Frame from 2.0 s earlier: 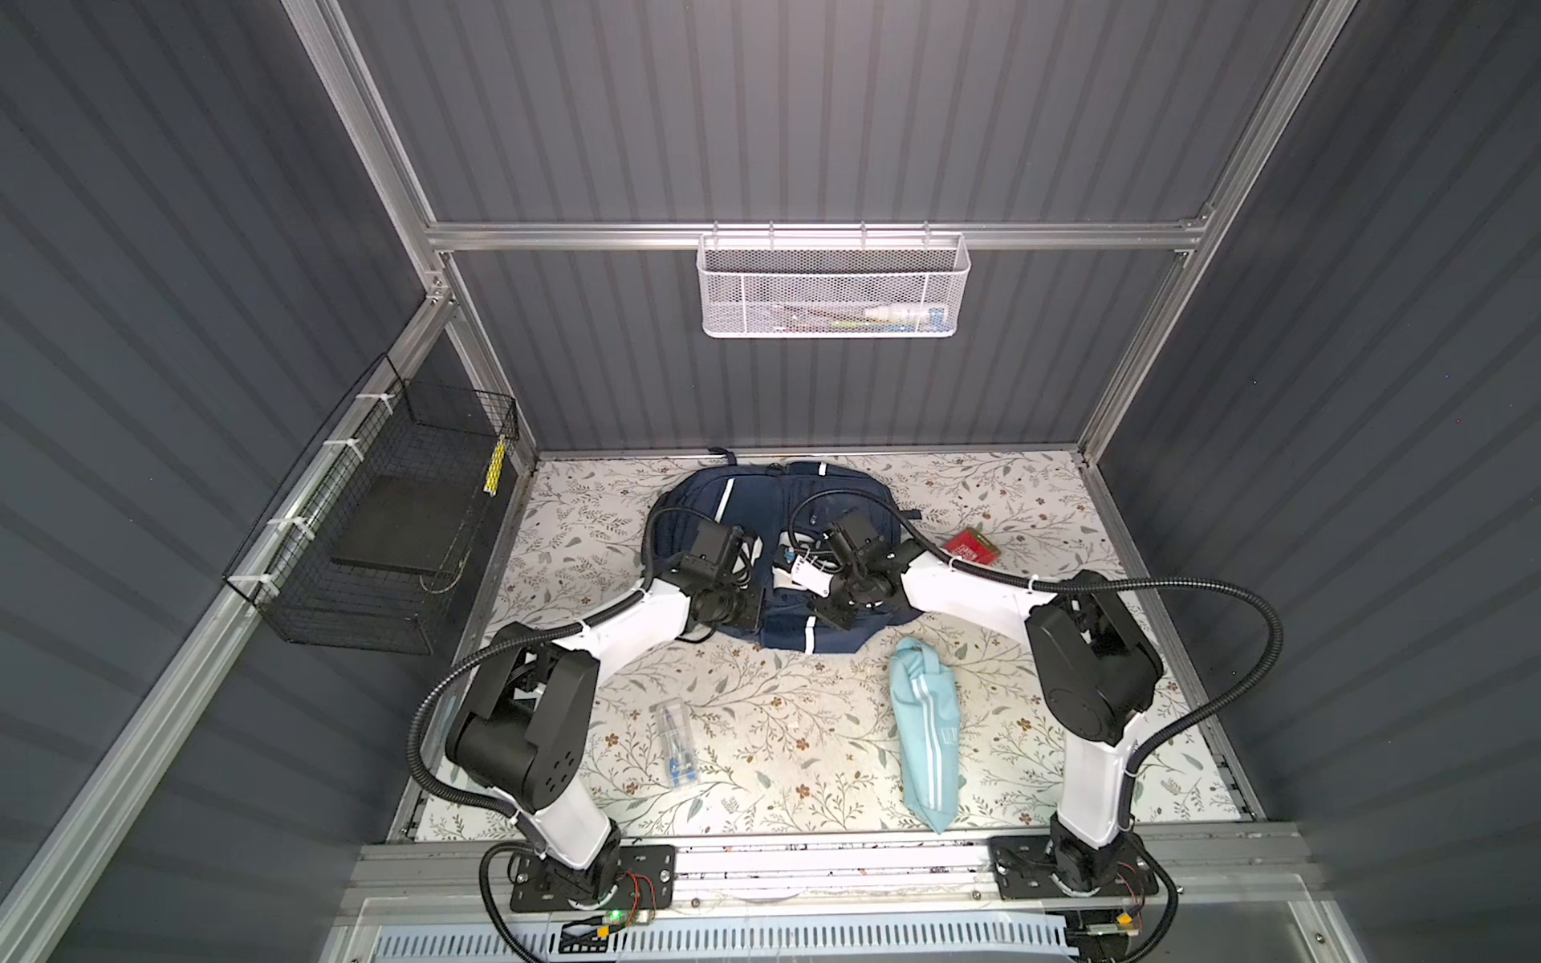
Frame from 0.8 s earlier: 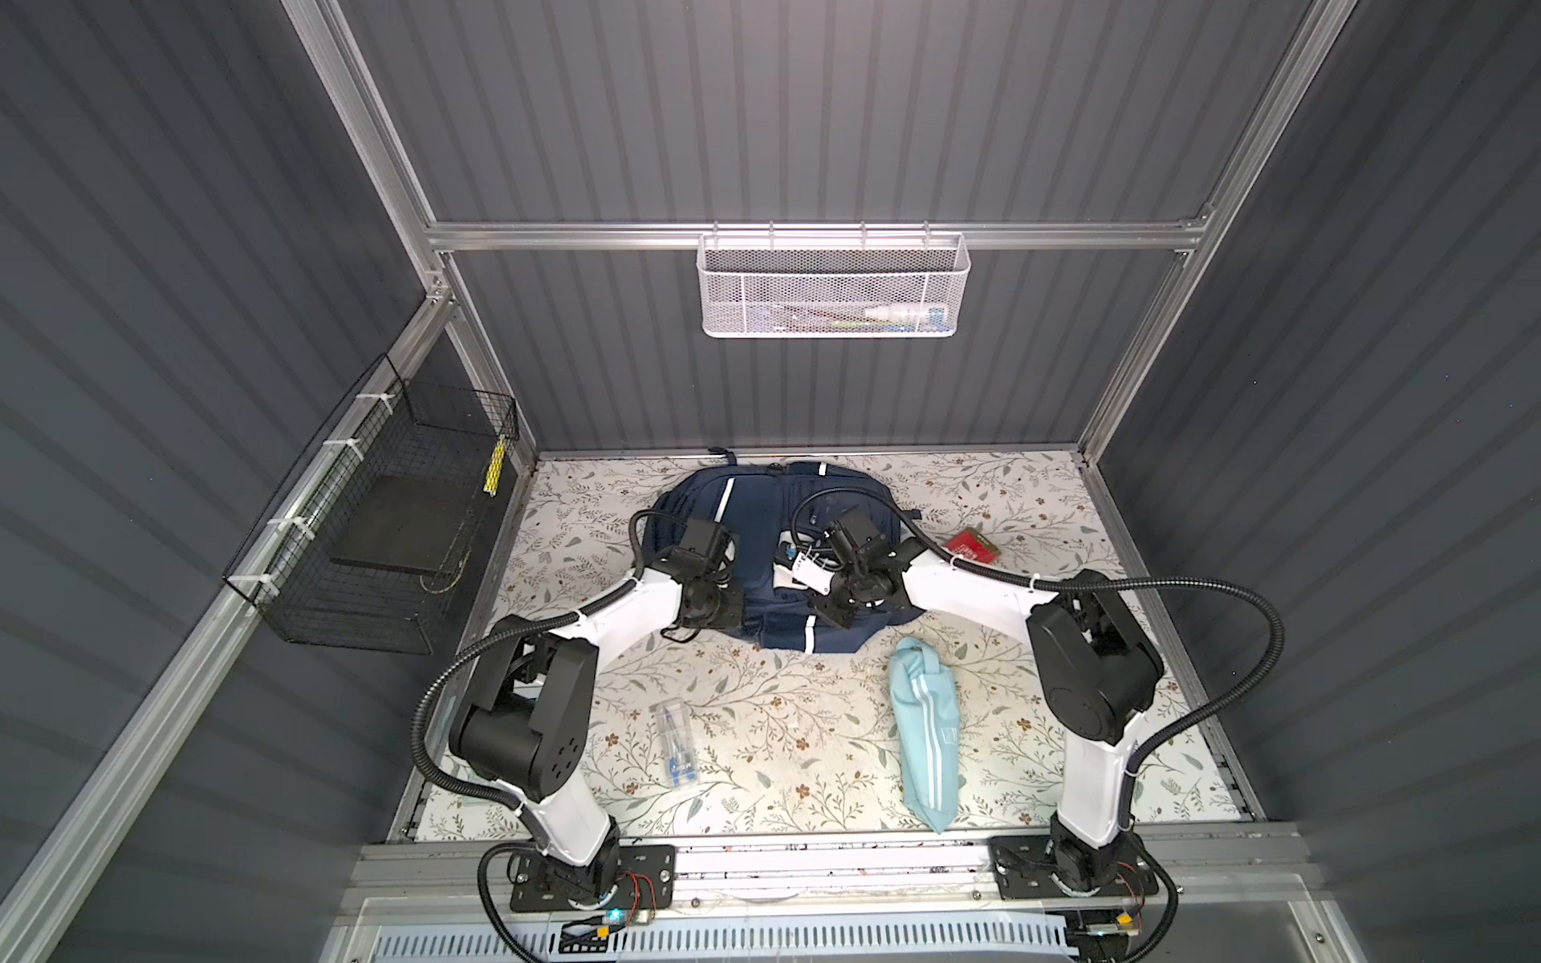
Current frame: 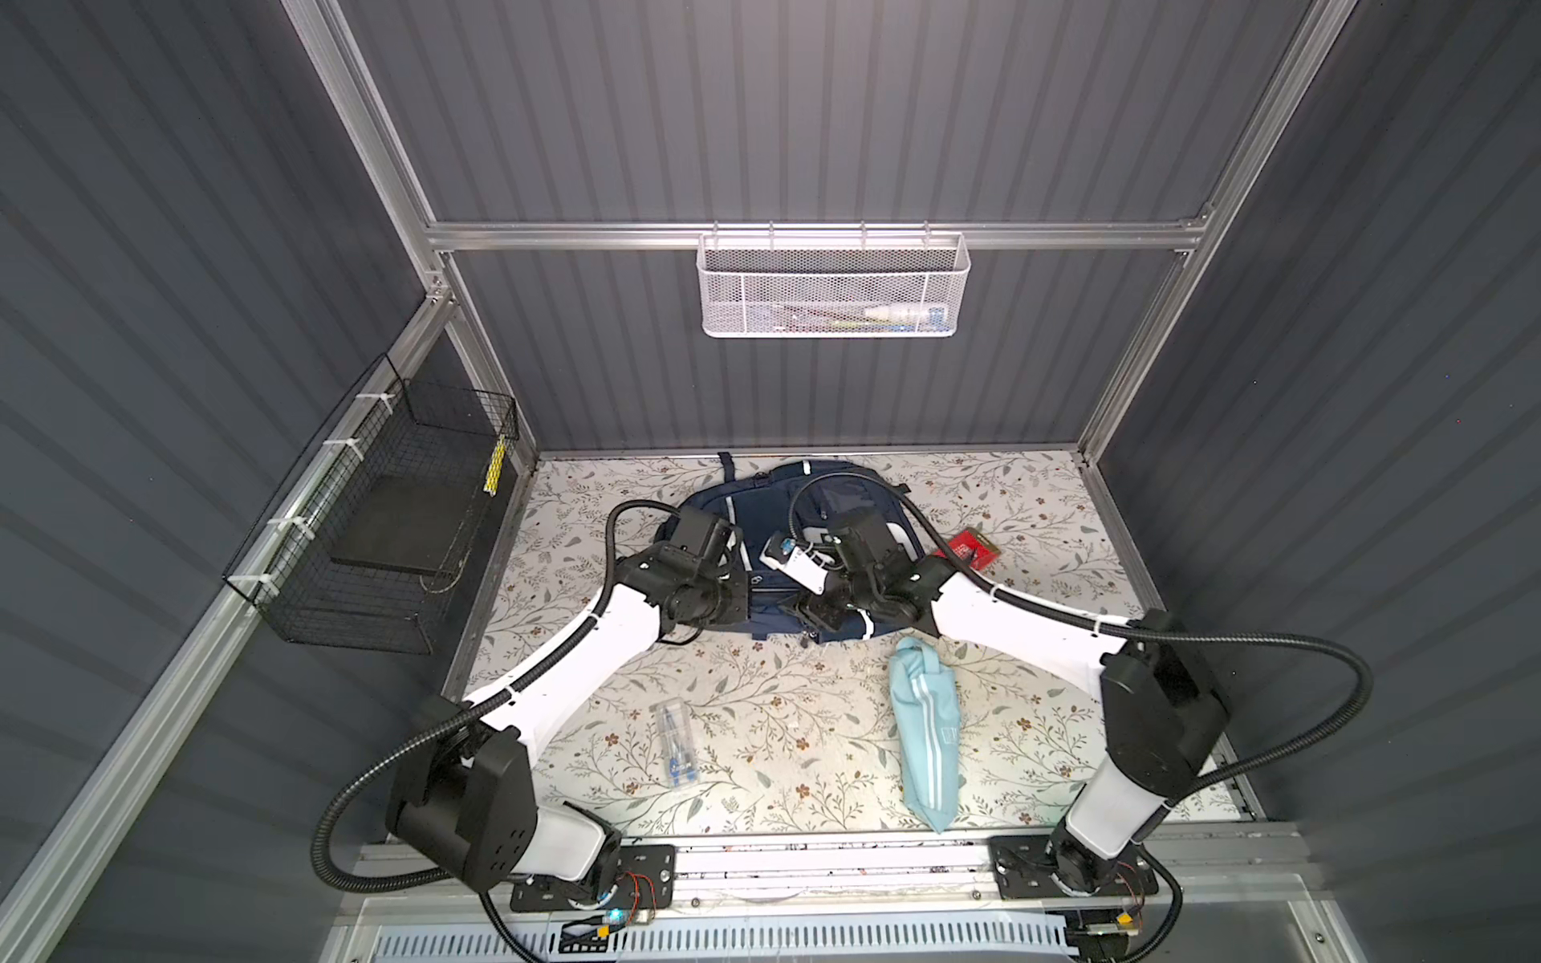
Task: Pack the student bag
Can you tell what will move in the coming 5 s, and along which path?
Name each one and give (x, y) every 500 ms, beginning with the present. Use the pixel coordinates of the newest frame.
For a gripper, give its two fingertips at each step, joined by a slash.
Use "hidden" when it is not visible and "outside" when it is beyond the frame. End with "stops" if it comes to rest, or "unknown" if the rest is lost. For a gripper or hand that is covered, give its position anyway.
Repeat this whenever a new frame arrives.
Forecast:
navy blue backpack: (792, 551) (792, 557) (787, 557) (784, 565) (792, 575) stops
robot's left gripper: (741, 602)/(743, 602) (733, 601)/(736, 601) (679, 579)/(681, 579) (769, 618)/(771, 618) (775, 616)/(777, 615) (682, 594)/(684, 593) (741, 613)/(743, 613) (756, 624)/(759, 624) (691, 582)/(693, 581) (678, 576)/(695, 571) (744, 580)/(796, 603)
robot's right gripper: (780, 605)/(794, 571) (773, 599)/(773, 598) (789, 597)/(789, 596) (826, 597)/(845, 560) (793, 603)/(795, 596) (807, 599)/(808, 597) (823, 604)/(839, 565) (785, 611)/(787, 602) (782, 614)/(783, 612) (796, 600)/(796, 595) (817, 603)/(833, 571)

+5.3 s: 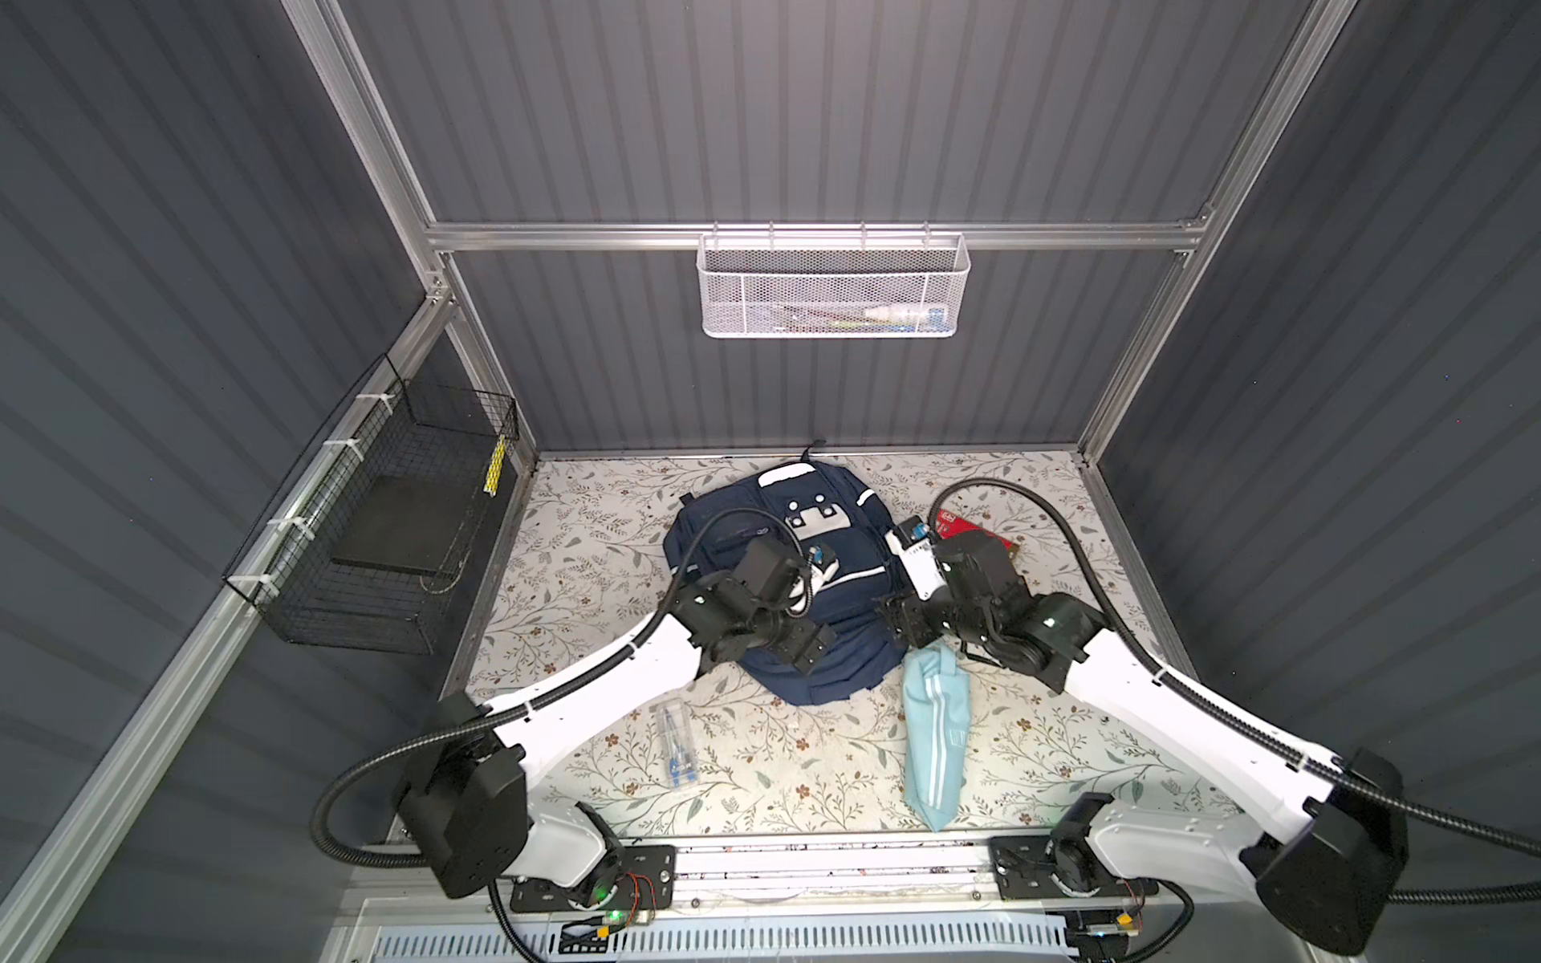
light blue pencil pouch: (934, 732) (934, 732) (928, 714) (885, 628) (793, 571) hidden hidden hidden hidden hidden hidden
robot's left gripper: (783, 597)/(829, 638) (817, 611)/(824, 618) (807, 547)/(809, 548) (812, 531)/(814, 532) (810, 507)/(811, 507) (797, 514)/(799, 514) (801, 519)/(803, 520) (811, 543)/(813, 544) stops
robot's right gripper: (873, 606)/(912, 583) (915, 697)/(960, 697) (939, 703)/(944, 704) (876, 588)/(877, 588) (792, 549)/(795, 551) (774, 526)/(803, 540) (804, 624)/(856, 615) (696, 774)/(740, 720) (651, 798)/(690, 743) (679, 761)/(701, 738) (770, 722)/(792, 705)

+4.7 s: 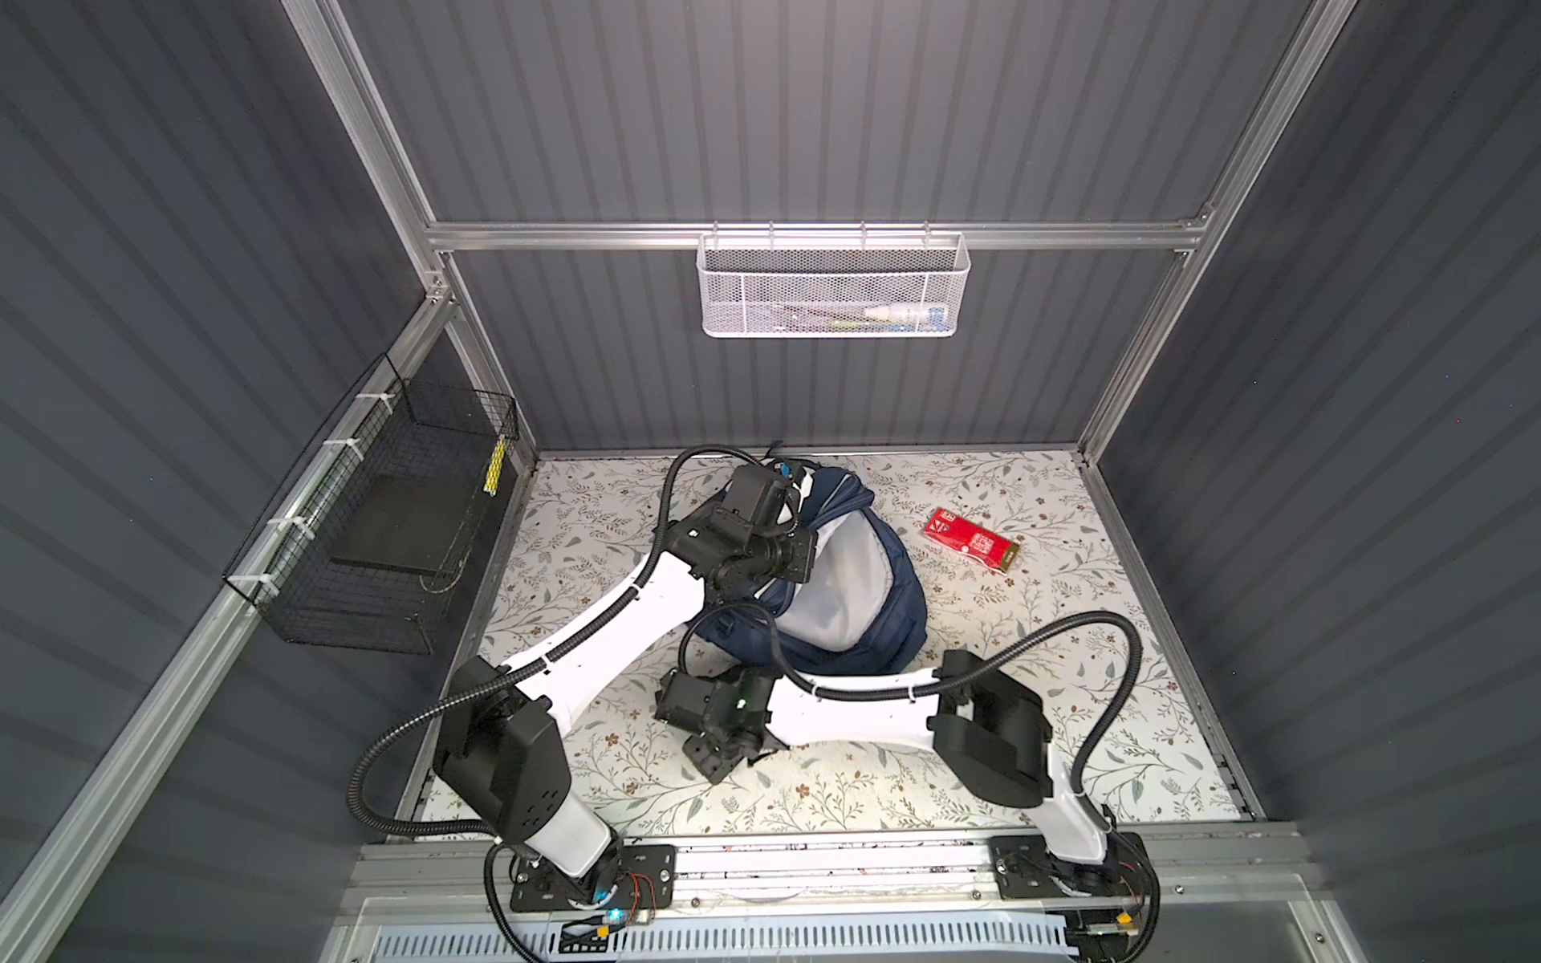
robot's left gripper: (806, 547)/(808, 548) (805, 545)/(807, 545) (803, 535)/(804, 535) (816, 554)/(817, 555) (822, 559)/(831, 561) (869, 538)/(894, 543) (940, 520)/(965, 526) (927, 555)/(955, 556) (942, 554)/(967, 549) (950, 588)/(966, 583) (950, 574)/(974, 572)
robot's right gripper: (702, 760)/(721, 740) (813, 670)/(838, 659) (785, 581)/(826, 578) (913, 531)/(967, 535) (966, 511)/(1014, 523) (959, 529)/(1000, 539) (963, 572)/(1003, 585) (977, 548)/(1005, 564) (965, 550)/(984, 566) (965, 590)/(979, 603) (980, 557)/(1000, 578)

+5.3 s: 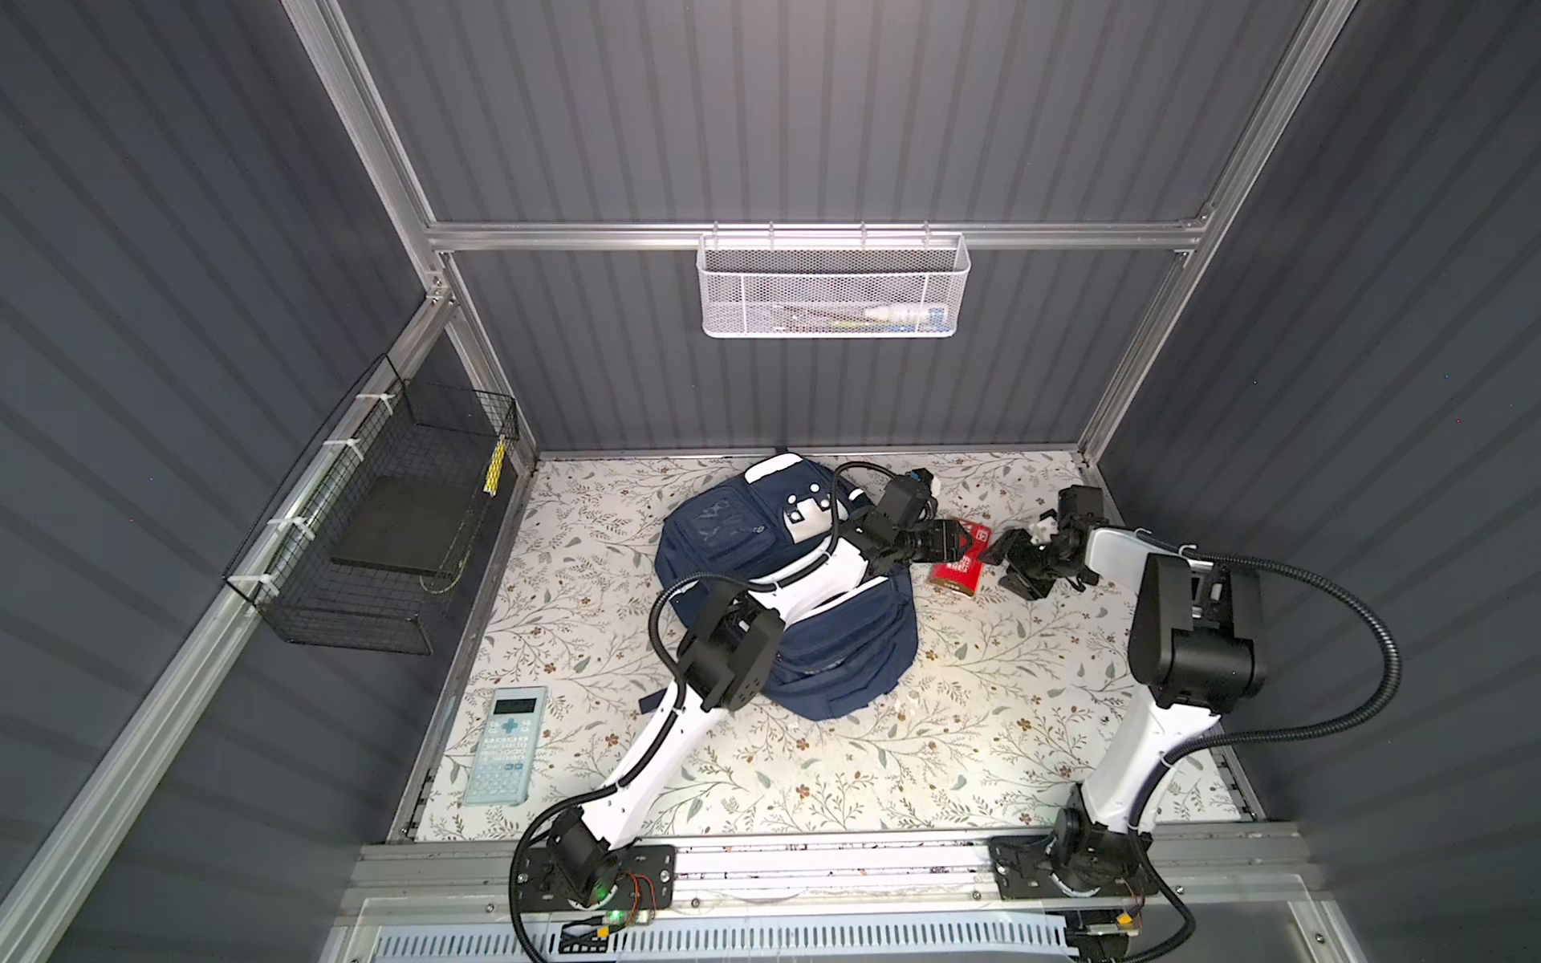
flat red box: (961, 556) (963, 556) (966, 556) (968, 571) (985, 558) (985, 580) (985, 580) (989, 584) (994, 590) (976, 603) (927, 615)
robot's left gripper: (941, 541)/(971, 540) (925, 551)/(955, 550) (950, 568)/(968, 560) (967, 586)/(967, 586) (979, 575)/(980, 575) (976, 605)/(978, 605) (983, 603)/(985, 602) (937, 623)/(976, 608) (846, 573)/(901, 595) (813, 609)/(837, 636) (839, 552)/(840, 553)
robot's right gripper: (978, 557)/(998, 579) (966, 558)/(984, 580) (966, 560)/(982, 580) (973, 585)/(993, 608) (995, 553)/(1012, 575) (999, 568)/(1005, 577) (984, 565)/(991, 574) (984, 572)/(985, 573) (994, 581)/(995, 582) (992, 582)/(993, 583) (925, 612)/(927, 613)

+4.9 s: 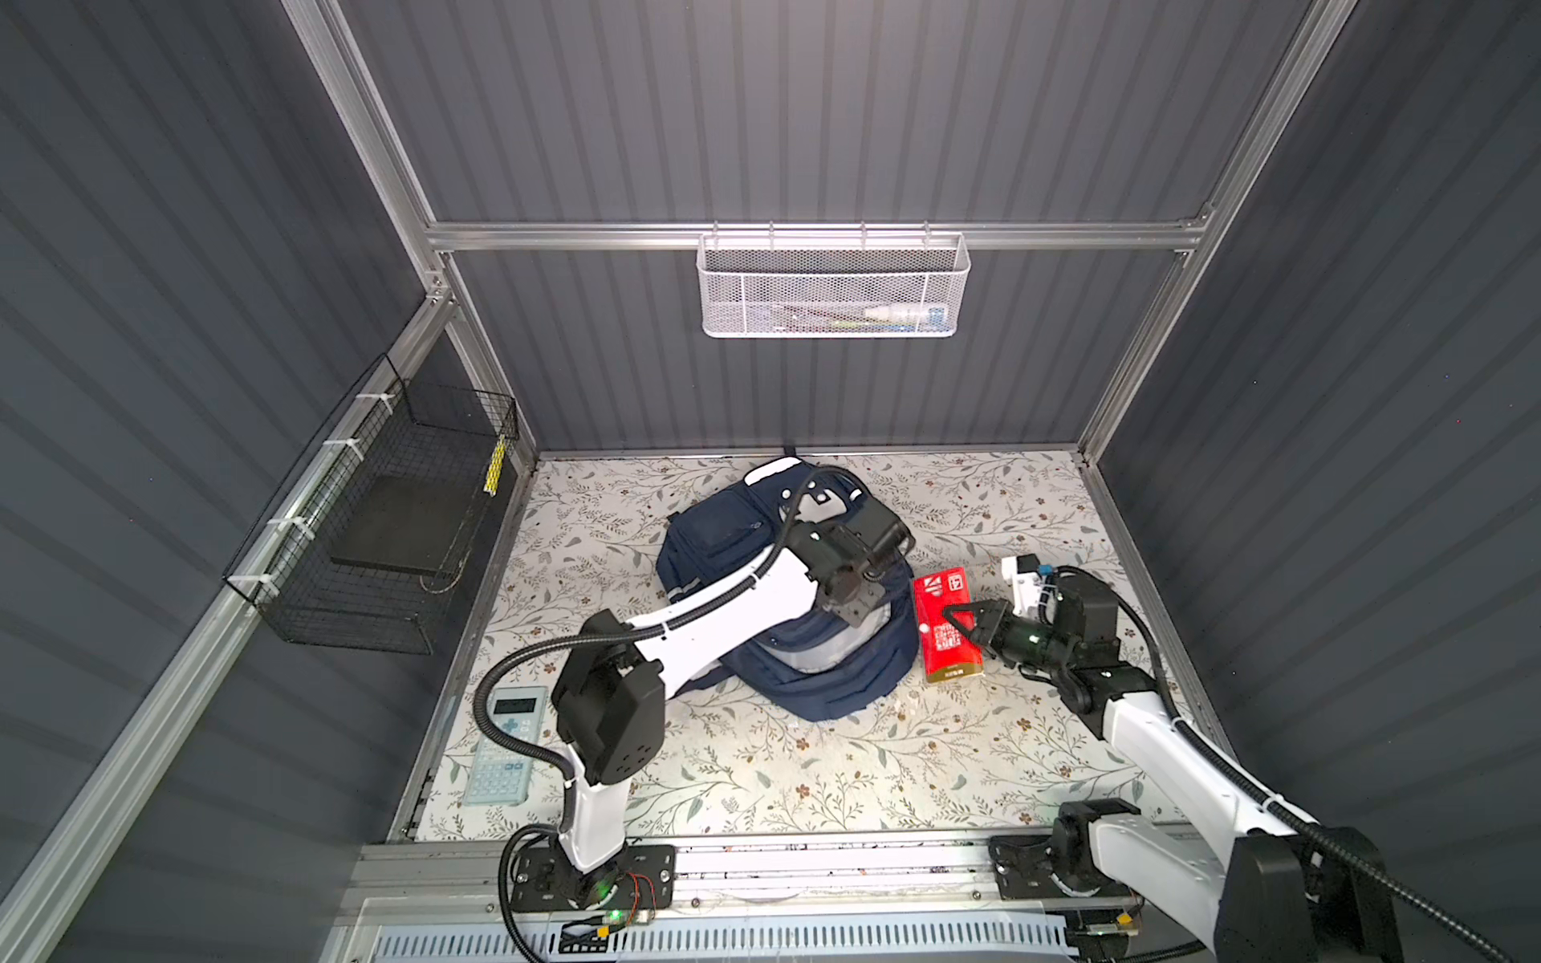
navy blue backpack: (790, 587) (797, 587) (797, 587) (795, 585) (797, 582) (799, 578) (804, 573) (820, 573) (841, 573) stops
flat red box: (946, 621) (874, 597) hidden hidden hidden hidden hidden hidden hidden hidden hidden
robot's left gripper: (843, 587)/(844, 587) (843, 539)/(844, 539) (846, 534)/(847, 534) (838, 562)/(864, 566) (716, 569)/(761, 554) (695, 590)/(728, 567) (732, 575)/(734, 574) (772, 605)/(774, 603) (810, 616)/(812, 614) (817, 614)/(818, 612) (799, 614)/(800, 612)
robot's right gripper: (945, 611)/(946, 612) (872, 588)/(873, 589) (810, 550)/(821, 560) (881, 611)/(898, 621) (833, 653)/(863, 651) (836, 632)/(862, 636) (854, 600)/(878, 604) (857, 633)/(888, 622) (810, 657)/(838, 647) (834, 628)/(839, 626) (857, 638)/(858, 638)

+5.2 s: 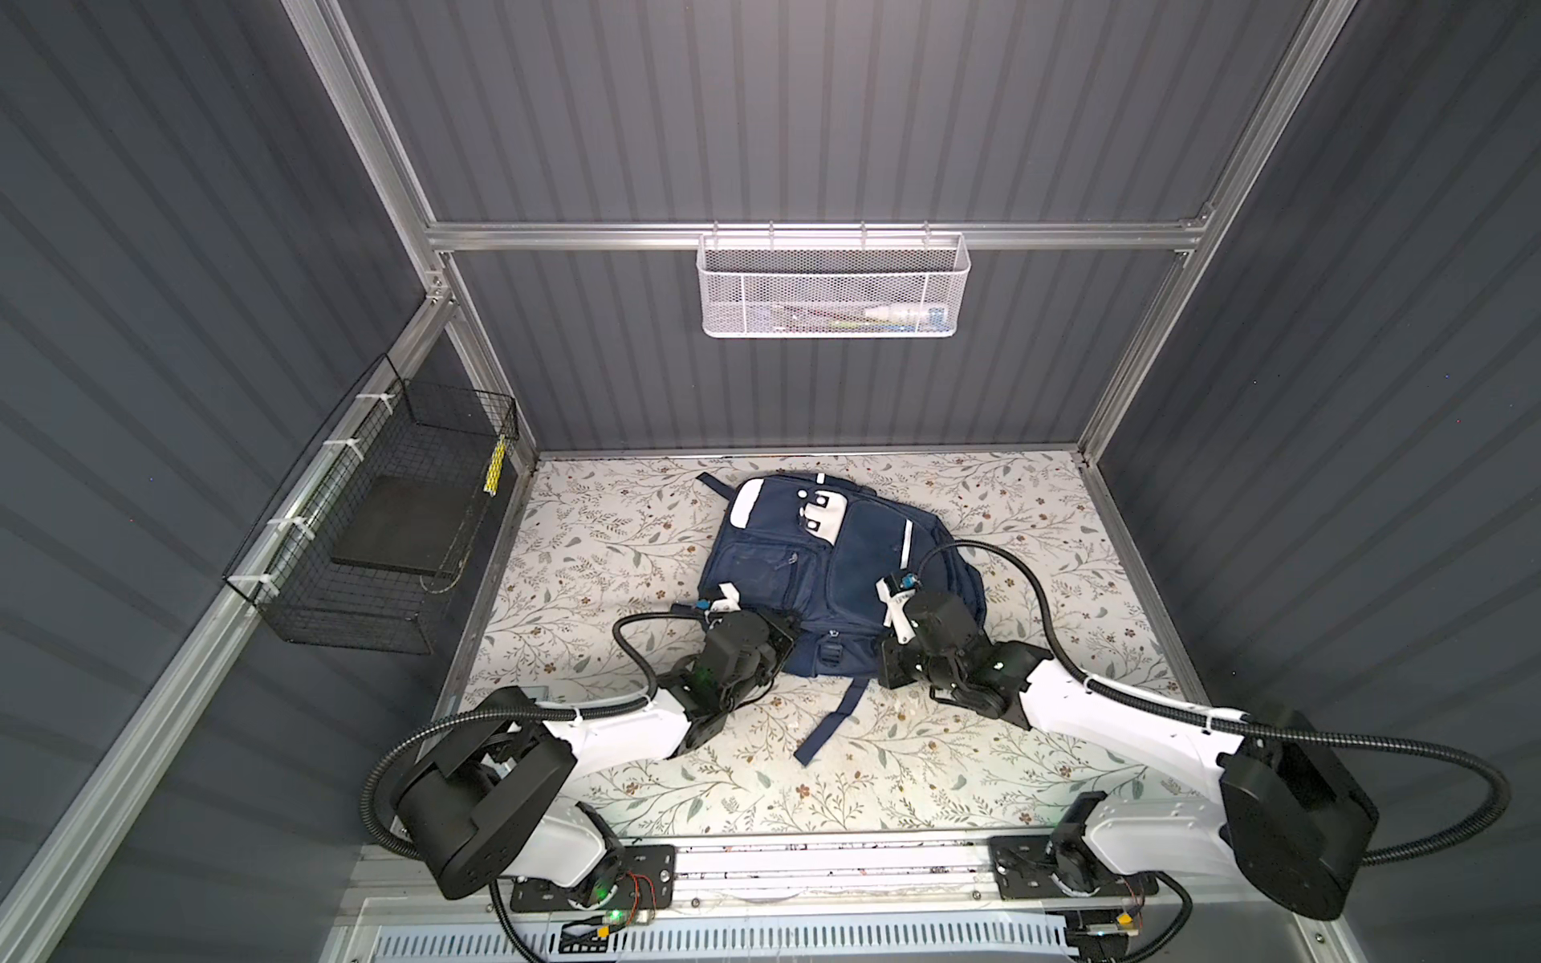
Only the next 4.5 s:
navy blue backpack: (838, 573) (838, 571) (840, 571) (831, 571) (822, 571) (813, 570) (802, 569) (790, 568) stops
robot's left gripper: (795, 614)/(796, 612) (807, 612)/(809, 610) (809, 611)/(810, 609) (800, 606)/(801, 604) (797, 607)/(798, 605) (745, 585)/(755, 571) (733, 616)/(752, 592) (767, 609)/(768, 607) (751, 616)/(753, 614) (717, 593)/(726, 583)
robot's right gripper: (875, 643)/(875, 642) (835, 639)/(856, 633) (835, 626)/(838, 625) (863, 632)/(864, 632) (929, 627)/(930, 626) (878, 648)/(880, 648) (780, 643)/(781, 643) (783, 652)/(784, 652) (886, 618)/(888, 618) (853, 646)/(855, 646)

